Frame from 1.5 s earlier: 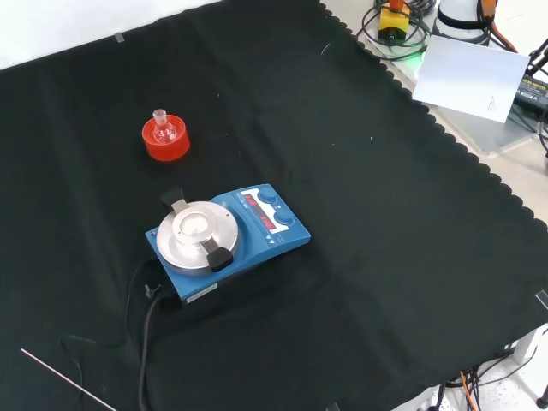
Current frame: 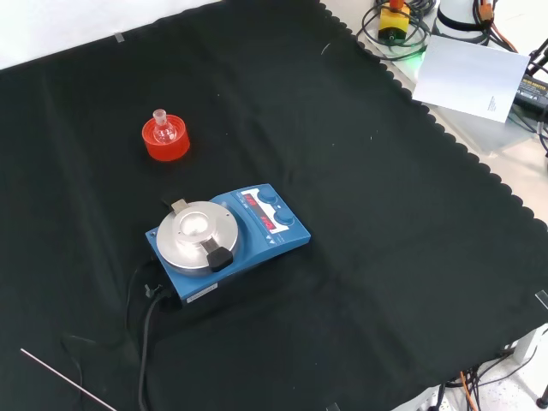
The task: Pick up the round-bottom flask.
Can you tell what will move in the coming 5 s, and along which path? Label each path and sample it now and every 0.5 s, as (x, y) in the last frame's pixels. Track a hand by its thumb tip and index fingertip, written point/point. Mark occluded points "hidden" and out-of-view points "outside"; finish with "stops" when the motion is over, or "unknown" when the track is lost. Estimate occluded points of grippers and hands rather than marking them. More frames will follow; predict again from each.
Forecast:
white five-fingered robot hand: outside outside (173, 21)/(125, 3) (166, 57)/(118, 41) (159, 93)/(112, 79) (163, 107)/(117, 94) (171, 113)/(126, 102) (174, 119)/(131, 110) (177, 126)/(134, 117) (174, 122)/(134, 114) (172, 119)/(134, 111)

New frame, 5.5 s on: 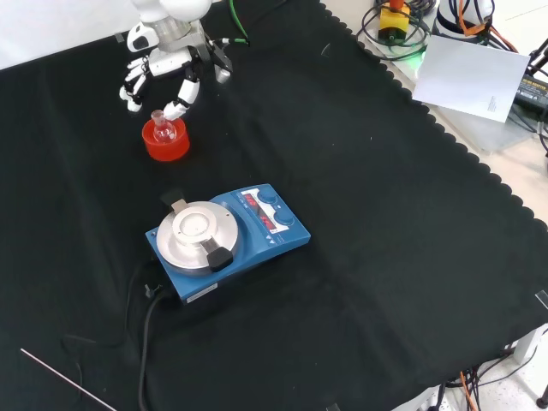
white five-fingered robot hand: (169, 116)/(134, 108) (170, 117)/(136, 110) (170, 120)/(141, 115) (171, 123)/(143, 117) (171, 126)/(146, 119) (171, 126)/(147, 120) (171, 125)/(148, 119) (173, 126)/(150, 120) (174, 125)/(151, 120) (173, 122)/(151, 117) (172, 119)/(151, 113)

